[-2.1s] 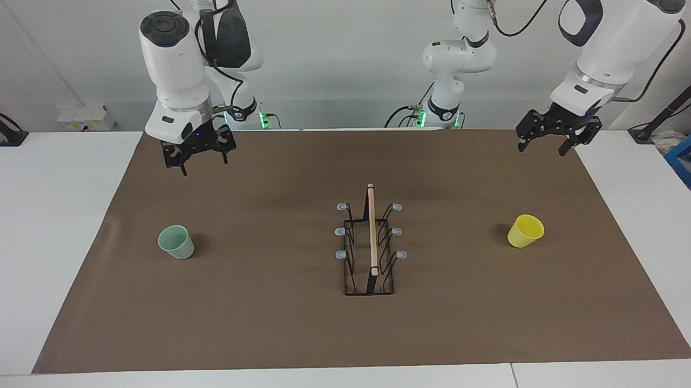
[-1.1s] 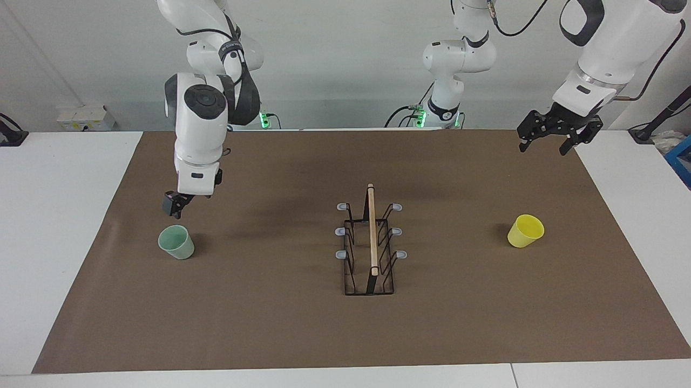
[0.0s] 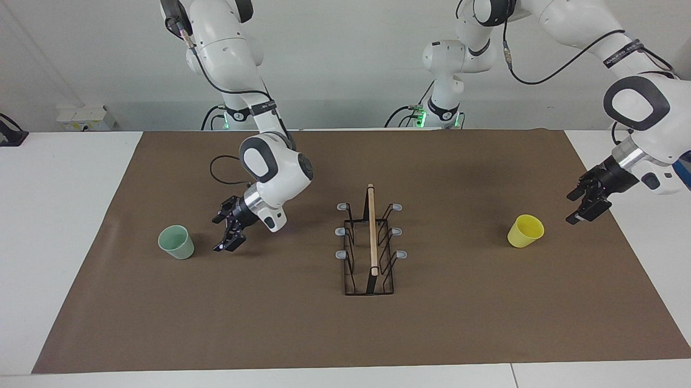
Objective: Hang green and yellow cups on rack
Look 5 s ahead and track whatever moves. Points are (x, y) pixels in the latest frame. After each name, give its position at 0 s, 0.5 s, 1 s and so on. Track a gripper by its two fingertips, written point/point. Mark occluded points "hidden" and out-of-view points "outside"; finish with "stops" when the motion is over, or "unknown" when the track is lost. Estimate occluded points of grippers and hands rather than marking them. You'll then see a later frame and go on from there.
green cup: (176, 242) (176, 242) (176, 242) (176, 242) (176, 242) (172, 242) (167, 241) (170, 235) (179, 223) (222, 203) (253, 187)
yellow cup: (525, 231) (525, 231) (525, 231) (525, 231) (525, 232) (524, 235) (524, 238) (520, 233) (512, 221) (500, 208) (479, 210)
robot's left gripper: (569, 218)/(571, 197) (575, 238)/(566, 214) (570, 251)/(554, 226) (546, 251)/(528, 227) (536, 253)/(515, 229) (532, 255)/(511, 232) (523, 258)/(508, 242) (533, 253)/(519, 237) (517, 242)/(514, 226) (505, 229)/(510, 214) (487, 231)/(496, 215)
robot's right gripper: (215, 249)/(215, 223) (209, 252)/(206, 227) (199, 255)/(196, 230) (195, 253)/(192, 230) (185, 256)/(182, 232) (175, 260)/(171, 236) (169, 260)/(166, 240) (168, 256)/(168, 240) (178, 242)/(183, 226) (224, 221)/(232, 206) (250, 209)/(261, 194)

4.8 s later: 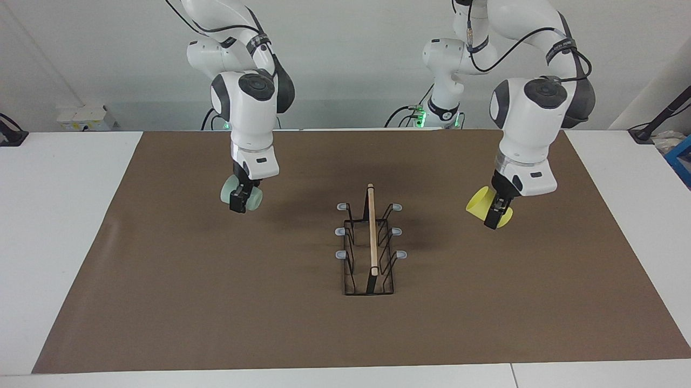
green cup: (241, 194) (272, 177) (294, 163) (275, 157) (260, 150) (275, 153) (325, 162) (336, 170) (341, 186) (343, 196) (343, 204)
yellow cup: (489, 208) (464, 212) (446, 206) (425, 205) (410, 202) (395, 201) (394, 216) stops
robot's left gripper: (494, 228)/(502, 212) (471, 231)/(482, 216) (442, 223)/(456, 210) (427, 222)/(442, 211) (412, 219)/(427, 209) (397, 215)/(412, 206) (389, 214)/(410, 201) (412, 219)/(437, 205) (447, 209)/(477, 199) (502, 185)/(538, 185) (529, 171)/(567, 175)
robot's right gripper: (238, 214)/(248, 199) (269, 197)/(281, 182) (296, 181)/(305, 162) (285, 177)/(293, 156) (271, 162)/(278, 141) (285, 163)/(292, 142) (335, 172)/(344, 153) (342, 183)/(352, 165) (347, 194)/(357, 177) (351, 205)/(360, 187) (351, 213)/(360, 195)

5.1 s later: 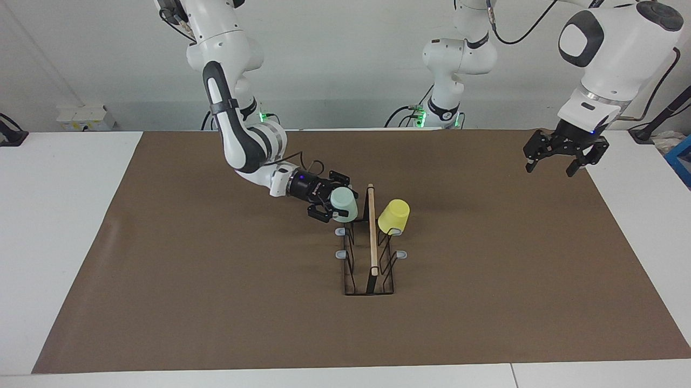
robot's left gripper: (531, 170)/(569, 173) (532, 163)/(569, 167) (523, 159)/(560, 162) stops
robot's right gripper: (351, 214)/(360, 197) (350, 217)/(359, 199) (344, 221)/(358, 196) (344, 222)/(359, 196) (342, 208)/(357, 180) (318, 208)/(329, 180) (292, 180)/(302, 150) (257, 167)/(269, 135) (216, 165)/(240, 139) (200, 156)/(233, 141) (175, 161)/(210, 150)

